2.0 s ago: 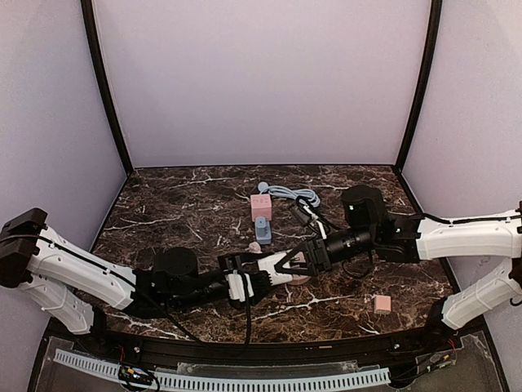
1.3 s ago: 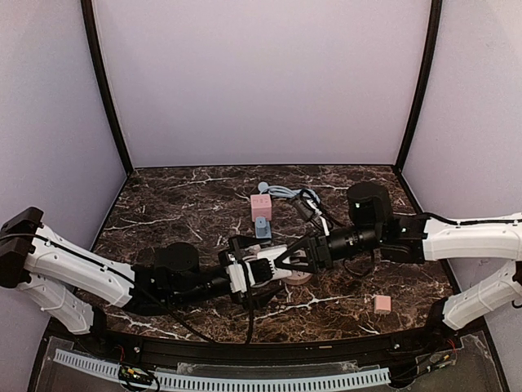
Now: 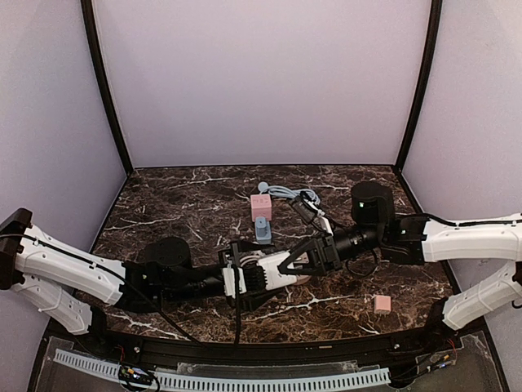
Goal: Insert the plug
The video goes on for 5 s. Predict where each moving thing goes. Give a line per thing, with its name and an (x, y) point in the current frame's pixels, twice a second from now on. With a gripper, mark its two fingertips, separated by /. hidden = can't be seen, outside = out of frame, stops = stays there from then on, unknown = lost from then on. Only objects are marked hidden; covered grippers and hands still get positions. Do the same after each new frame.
white cube adapter: (278, 269) (278, 271) (282, 271) (295, 269) (313, 266) (299, 266) (281, 276) (272, 280) (268, 280) (265, 281) (260, 282)
round pink power strip with cord: (295, 267) (295, 267) (295, 267) (295, 267) (295, 267) (295, 267) (295, 267) (295, 267) (295, 267) (289, 271) (271, 281)
robot's left gripper: (274, 248)/(282, 291) (277, 256)/(281, 285) (279, 258)/(283, 287) (294, 257)/(297, 284) (305, 258)/(307, 282) (294, 252)/(296, 274) (276, 267)/(277, 286) (266, 273)/(268, 292) (261, 273)/(263, 292) (260, 274)/(262, 293) (256, 274)/(259, 293)
robot's right gripper: (281, 270)/(279, 265) (280, 269)/(279, 266) (289, 240)/(299, 233) (313, 218)/(341, 211) (327, 218)/(359, 211) (331, 224)/(363, 219) (309, 247)/(325, 245) (297, 257)/(306, 257) (299, 248)/(313, 247) (296, 258)/(307, 257) (273, 279)/(281, 277)

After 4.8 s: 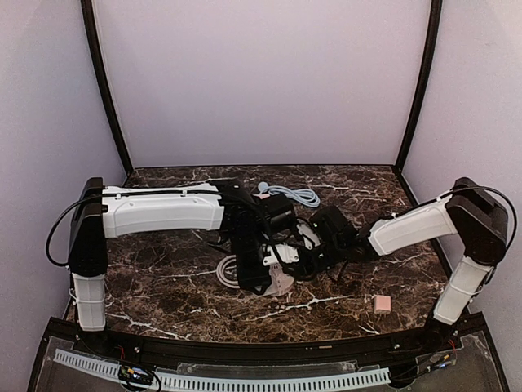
round pink power strip with cord: (277, 278) (260, 287) stops
robot's left gripper: (258, 274)/(260, 294) (248, 273)/(249, 293) (251, 272)/(249, 292) (250, 274)/(245, 294) (251, 276)/(245, 296) (252, 275)/(245, 295) (254, 272)/(247, 292) (256, 275)/(248, 296) stops
robot's right gripper: (283, 270)/(291, 269) (275, 271)/(284, 269) (294, 258)/(303, 256) (303, 261)/(311, 259) (305, 262)/(314, 259) (307, 261)/(319, 258) (309, 262)/(321, 259) (310, 262)/(321, 260) stops

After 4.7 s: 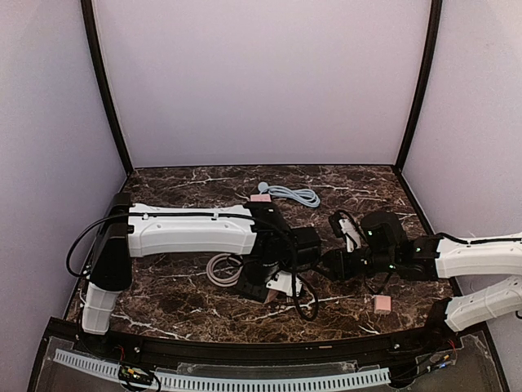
white cube adapter: hidden hidden (260, 283) (260, 283) (260, 283) (260, 283) (260, 278) (261, 274) (261, 273) (260, 273) (251, 279)
round pink power strip with cord: (260, 287) (261, 285) (262, 284) (262, 283) (263, 283) (263, 282) (263, 278) (263, 273) (263, 272) (262, 273) (256, 280)
robot's left gripper: (256, 277)/(248, 298) (255, 276)/(248, 296) (255, 274)/(250, 293) (256, 273)/(251, 291) (257, 275)/(252, 292) (257, 275)/(252, 292) (259, 264)/(254, 294) (256, 234)/(260, 270) (211, 253)/(230, 279) (213, 260)/(231, 275) (219, 262)/(234, 274)
robot's right gripper: (312, 265)/(323, 263) (312, 265)/(323, 263) (312, 267)/(323, 264) (309, 268)/(321, 266) (309, 269)/(321, 266) (310, 268)/(322, 265) (310, 267)/(322, 265) (309, 263)/(321, 260) (285, 260)/(296, 257) (262, 260)/(271, 258) (261, 269)/(268, 266)

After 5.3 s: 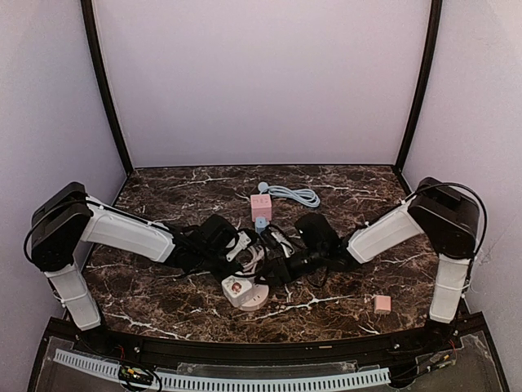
white cube adapter: (238, 290) (250, 292) (254, 293) (258, 294) stops
round pink power strip with cord: (250, 293) (264, 298) (268, 299) (272, 299) stops
small pink plug: (382, 304) (382, 304) (382, 304) (382, 304) (382, 304) (382, 304) (382, 304) (378, 304) hidden hidden (338, 265)
robot's left gripper: (230, 259)/(242, 274) (258, 261)/(264, 278) (267, 256)/(274, 280) (246, 219)/(264, 250) (231, 211)/(257, 235) (229, 210)/(255, 234) (228, 214)/(253, 236) (230, 215)/(253, 237) (233, 218)/(255, 239) (237, 219)/(258, 239) (239, 211)/(260, 229)
robot's right gripper: (256, 281)/(262, 279) (265, 285)/(272, 282) (293, 276)/(305, 271) (328, 278)/(358, 273) (344, 292)/(378, 290) (350, 302)/(385, 302) (359, 297)/(394, 301) (356, 299)/(380, 303) (355, 304)/(374, 306) (357, 304)/(371, 306) (335, 273)/(347, 273)

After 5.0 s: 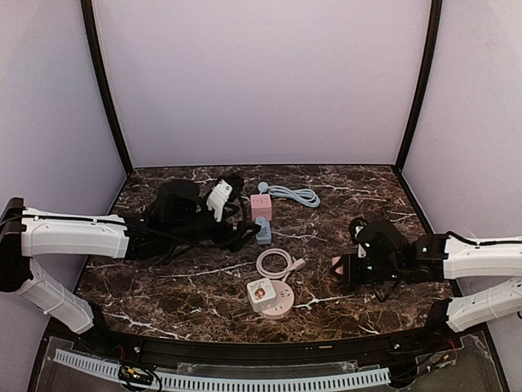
small pink plug: (338, 265) (325, 241) (315, 243) (306, 247) (298, 250) (297, 252) (296, 252) hidden hidden hidden (219, 252)
robot's left gripper: (239, 211)/(260, 229) (258, 213)/(275, 224) (284, 237)/(299, 248) (294, 245)/(306, 252) (296, 250)/(309, 257) (297, 256)/(307, 261) (298, 257)/(308, 262) (298, 257)/(307, 261) (297, 261)/(304, 264) (280, 259)/(287, 262) (216, 250)/(223, 254)
robot's right gripper: (333, 270)/(345, 270) (319, 250)/(329, 244) (306, 259)/(315, 248) (299, 269)/(307, 256) (297, 265)/(306, 252) (295, 266)/(305, 253) (295, 268)/(304, 254) (293, 270)/(302, 256) (294, 269)/(303, 255) (292, 267)/(315, 242) (277, 304)/(291, 275)

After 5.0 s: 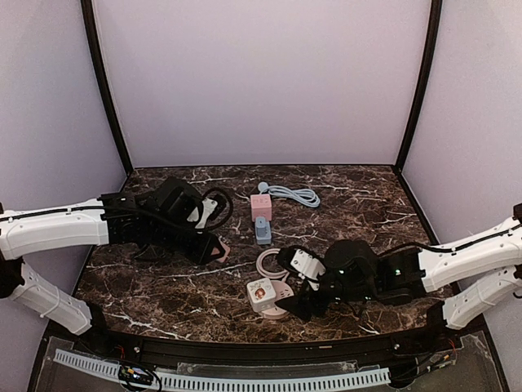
white cube adapter: (261, 294) (259, 294) (257, 295) (254, 293) (249, 282) (239, 267) (231, 262) stops
round pink power strip with cord: (275, 300) (273, 300) (269, 301) (267, 300) (261, 293) (251, 283) (241, 279) stops
small pink plug: (220, 252) (206, 256) (200, 262) (199, 265) (199, 263) (197, 258) (196, 253) (214, 252) hidden hidden hidden
robot's left gripper: (216, 250)/(223, 254) (195, 258)/(203, 262) (193, 261)/(200, 265) (194, 264)/(202, 269) (196, 263)/(203, 267) (191, 255)/(199, 259) (191, 253)/(198, 257) (206, 248)/(214, 252) (239, 259)/(247, 264) (244, 267)/(251, 272) (242, 271)/(250, 276)
robot's right gripper: (277, 304)/(291, 275) (265, 327)/(270, 296) (264, 309)/(266, 278) (253, 304)/(250, 274) (252, 301)/(250, 282) (234, 272)/(244, 257) (220, 263)/(241, 246) (238, 233)/(265, 218) (295, 220)/(323, 210) (315, 217)/(344, 208) (316, 219)/(345, 210)

